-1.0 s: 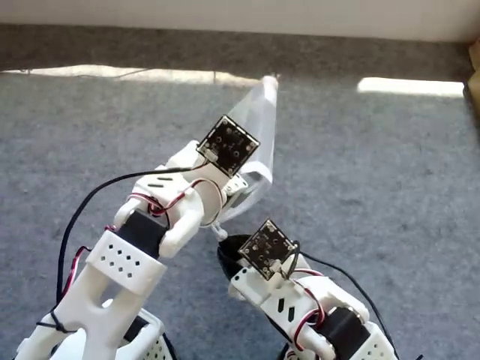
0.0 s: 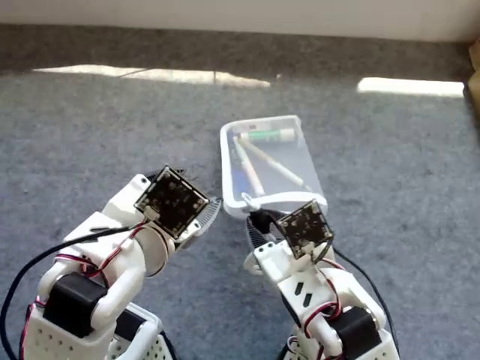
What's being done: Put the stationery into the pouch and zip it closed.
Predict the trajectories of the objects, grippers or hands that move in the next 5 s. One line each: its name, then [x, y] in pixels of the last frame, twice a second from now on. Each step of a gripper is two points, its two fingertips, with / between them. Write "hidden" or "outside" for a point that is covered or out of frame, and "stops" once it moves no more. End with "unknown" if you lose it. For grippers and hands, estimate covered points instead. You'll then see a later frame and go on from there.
clear zipper pouch: [271, 167] [279, 164] [287, 162] [287, 165] [285, 169] [272, 173] [258, 177] [247, 179] [239, 177] [250, 178] [298, 202]
left gripper: [185, 171]/[222, 199] [214, 201]/[236, 237] [233, 186]/[256, 220] [249, 186]/[270, 219] [256, 184]/[274, 216] [248, 191]/[259, 214] [240, 198]/[245, 213] [229, 202]/[231, 211] [217, 200]/[219, 208] [205, 194]/[207, 199] [185, 189]/[186, 191]
right gripper: [248, 216]/[259, 210] [265, 210]/[277, 204] [272, 209]/[287, 202] [271, 214]/[286, 209] [269, 219]/[283, 214] [283, 206]/[298, 201] [297, 192]/[313, 188] [313, 177]/[330, 173] [332, 159]/[349, 157] [345, 153]/[367, 152] [345, 159]/[386, 159]

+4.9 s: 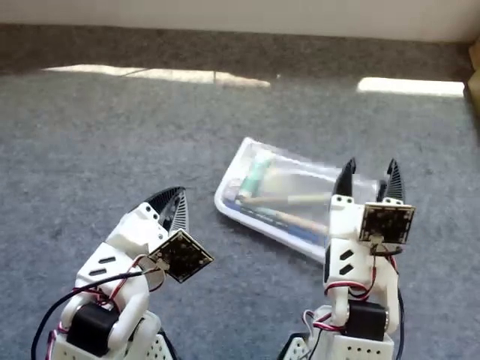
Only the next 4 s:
left gripper: [185, 188]/[185, 191] [184, 192]/[185, 195] [173, 197]/[175, 199] [152, 211]/[155, 213] [148, 226]/[151, 228] [144, 241]/[148, 243] stops
right gripper: [353, 157]/[394, 159] [315, 165]/[349, 162] [289, 172]/[294, 172] [266, 192]/[270, 194] [283, 216]/[287, 216] [299, 239]/[303, 239] [302, 245]/[307, 245] stops

